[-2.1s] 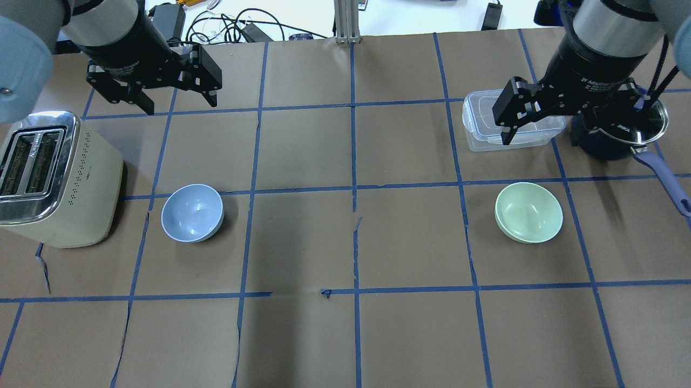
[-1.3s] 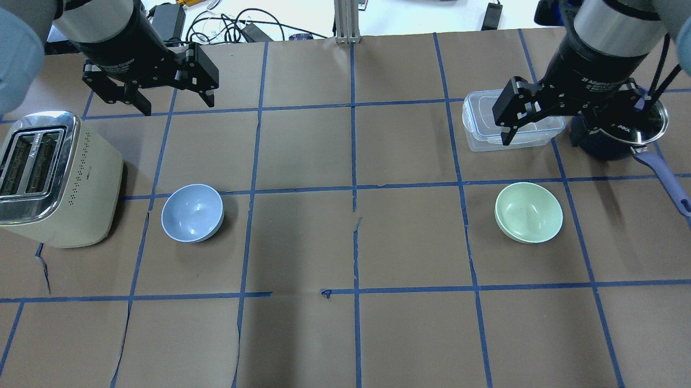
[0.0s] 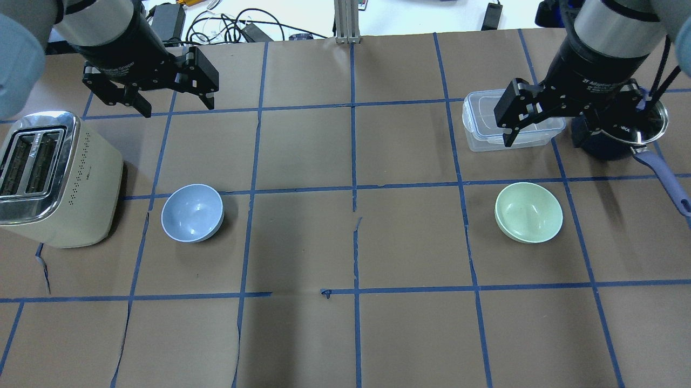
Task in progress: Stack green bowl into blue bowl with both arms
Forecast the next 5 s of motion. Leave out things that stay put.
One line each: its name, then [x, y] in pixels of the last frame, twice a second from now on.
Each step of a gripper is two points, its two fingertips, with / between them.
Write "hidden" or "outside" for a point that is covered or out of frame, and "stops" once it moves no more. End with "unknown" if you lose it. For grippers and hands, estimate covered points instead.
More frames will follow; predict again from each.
blue bowl: [192, 213] [192, 213] [192, 213] [192, 213] [192, 213] [194, 214] [213, 208] [264, 187] [312, 182] [354, 203] [362, 207]
robot's left gripper: [148, 114]/[208, 108] [146, 118]/[204, 115] [117, 157]/[163, 155] [148, 192]/[187, 193] [146, 210]/[181, 211] [169, 224]/[176, 224] [178, 210]/[180, 210] [221, 181]/[223, 181] [297, 196]/[299, 196] [327, 216]/[329, 216] [335, 220]/[338, 219]
robot's right gripper: [508, 142]/[570, 143] [508, 143]/[570, 144] [511, 142]/[572, 143] [564, 127]/[623, 130] [584, 138]/[635, 143] [554, 172]/[598, 174] [540, 193]/[581, 194] [532, 210]/[570, 211] [531, 218]/[563, 220] [534, 227]/[553, 228] [544, 225]/[548, 225]

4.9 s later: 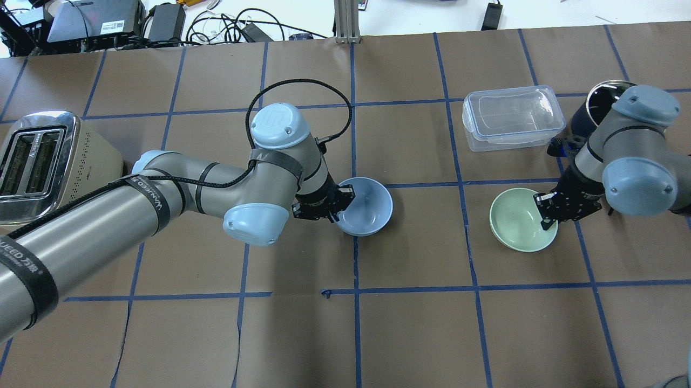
green bowl: [524, 220] [528, 200] [523, 178] [467, 171] [403, 175] [369, 190] [360, 200] [360, 206] stops
robot's left gripper: [335, 220]/[337, 219] [330, 217]/[341, 213] [293, 181]/[331, 170] [197, 132]/[249, 131] [151, 108]/[206, 108] [150, 97]/[206, 94] [152, 100]/[208, 97] [155, 107]/[210, 104] stops
robot's right gripper: [544, 226]/[547, 226] [555, 206]/[558, 206] [546, 187]/[549, 187] [494, 183]/[496, 183] [427, 185]/[430, 186] [391, 202]/[394, 202] [387, 209]/[390, 210] [375, 200]/[399, 208] [391, 148]/[432, 162] [435, 118]/[483, 128] [472, 114]/[528, 121]

